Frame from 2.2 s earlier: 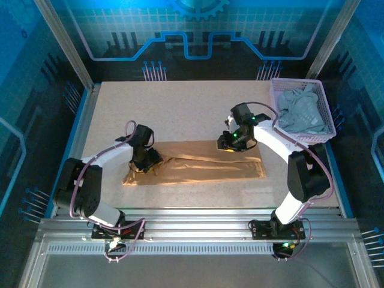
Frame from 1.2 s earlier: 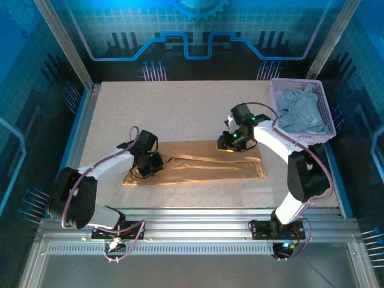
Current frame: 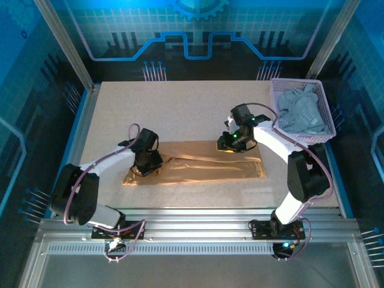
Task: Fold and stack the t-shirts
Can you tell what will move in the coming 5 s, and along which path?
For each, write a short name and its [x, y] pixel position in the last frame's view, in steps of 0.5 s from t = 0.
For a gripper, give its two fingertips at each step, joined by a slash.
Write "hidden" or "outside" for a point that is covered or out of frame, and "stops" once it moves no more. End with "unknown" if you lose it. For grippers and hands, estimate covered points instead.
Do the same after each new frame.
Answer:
brown t-shirt: [195, 162] [195, 162] [195, 162] [195, 162] [195, 162] [195, 162] [193, 163] [190, 164] [191, 157] [199, 147] [201, 144]
robot's left gripper: [158, 168]/[158, 168] [159, 171]/[160, 171] [161, 182]/[165, 178] [141, 165]/[144, 160] [131, 180]/[134, 178] [136, 164]/[138, 161] [143, 175]/[145, 173] [138, 166]/[141, 162] [149, 145]/[152, 141] [192, 101]/[194, 97] [178, 94]/[181, 88]
robot's right gripper: [219, 149]/[225, 150] [218, 149]/[224, 150] [218, 149]/[224, 150] [205, 151]/[211, 152] [206, 154]/[210, 154] [209, 152]/[213, 152] [209, 153]/[214, 153] [219, 148]/[224, 149] [239, 155]/[243, 156] [218, 180]/[222, 181] [214, 155]/[220, 156]

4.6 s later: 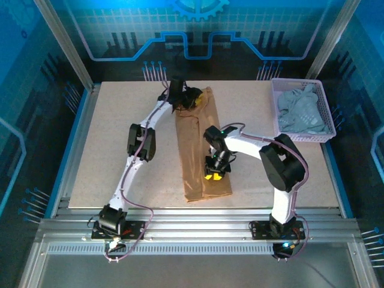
brown t-shirt: [201, 144] [201, 144] [201, 144] [201, 144] [201, 144] [200, 142] [199, 132] [198, 123] [197, 121] [197, 121] [198, 131]
robot's left gripper: [199, 100]/[201, 95] [179, 118]/[181, 114] [184, 199]/[192, 193] [186, 204]/[192, 199] [192, 197]/[192, 197] [189, 193]/[190, 193] [189, 160]/[190, 160] [184, 122]/[186, 119] [173, 148]/[178, 140] [181, 159]/[185, 149] [185, 148]/[186, 147]
robot's right gripper: [208, 178]/[214, 179] [222, 154]/[229, 156] [225, 181]/[234, 184] [226, 187]/[235, 190] [225, 190]/[234, 193] [226, 188]/[226, 189] [220, 157]/[220, 157] [210, 117]/[214, 120] [218, 128]/[227, 133] [217, 144]/[225, 150] [220, 146]/[220, 146]

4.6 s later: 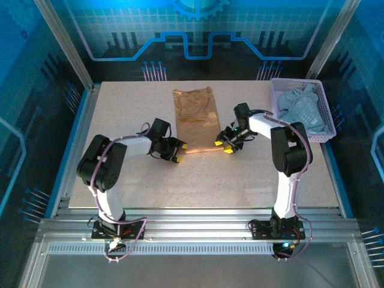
brown t-shirt: [197, 121] [198, 134] [199, 146] [200, 151] [199, 144] [197, 136] [196, 136] [196, 136] [195, 137] [176, 127] [142, 109]
robot's left gripper: [182, 158]/[186, 149] [184, 149]/[184, 149] [179, 185]/[180, 185] [177, 162]/[177, 162] [179, 130]/[180, 129] [174, 124]/[177, 114] [180, 145]/[185, 135] [199, 158]/[201, 144] [206, 160]/[207, 149] [191, 145]/[191, 139] [142, 117]/[142, 111]
robot's right gripper: [217, 144]/[224, 150] [220, 147]/[220, 147] [224, 183]/[225, 183] [222, 161]/[223, 161] [219, 129]/[219, 129] [210, 117]/[216, 122] [213, 118]/[221, 124] [211, 138]/[214, 140] [209, 141]/[213, 143] [222, 129]/[230, 135] [229, 135]/[237, 140]

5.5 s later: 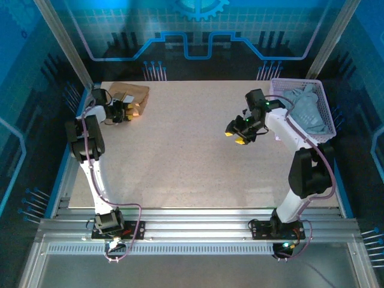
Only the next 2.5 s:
robot's left gripper: [132, 115]/[132, 108] [145, 117]/[145, 111] [122, 106]/[126, 85] [100, 149]/[116, 132] [113, 152]/[134, 147] [119, 145]/[139, 142]
robot's right gripper: [228, 135]/[236, 140] [228, 135]/[236, 140] [230, 122]/[247, 133] [253, 119]/[274, 126] [254, 142]/[276, 141] [253, 138]/[273, 138]

